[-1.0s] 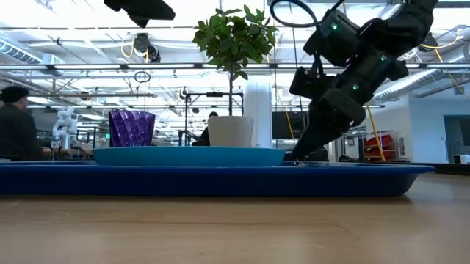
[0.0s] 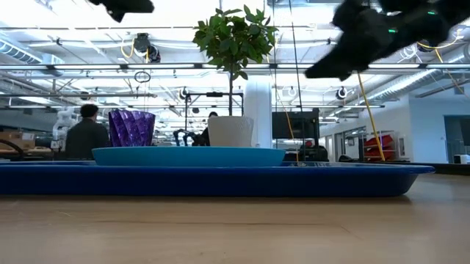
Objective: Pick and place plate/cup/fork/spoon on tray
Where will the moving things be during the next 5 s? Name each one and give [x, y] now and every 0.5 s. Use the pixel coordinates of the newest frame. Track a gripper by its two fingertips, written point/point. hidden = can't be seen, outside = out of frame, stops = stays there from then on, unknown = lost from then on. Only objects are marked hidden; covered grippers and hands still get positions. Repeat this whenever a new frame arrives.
robot's left gripper: [157, 10]/[156, 8] [121, 22]/[119, 19] [105, 30]/[102, 26] [100, 43]/[97, 40] [95, 45]/[91, 43] [104, 55]/[101, 52] [108, 58]/[104, 56] stops
robot's right gripper: [302, 73]/[302, 74] [354, 56]/[352, 58] [366, 68]/[364, 70] [366, 73]/[364, 75] [368, 80]/[365, 82] [367, 76]/[365, 78] [367, 76]/[364, 78] [379, 41]/[375, 43] [376, 56]/[373, 59] stops

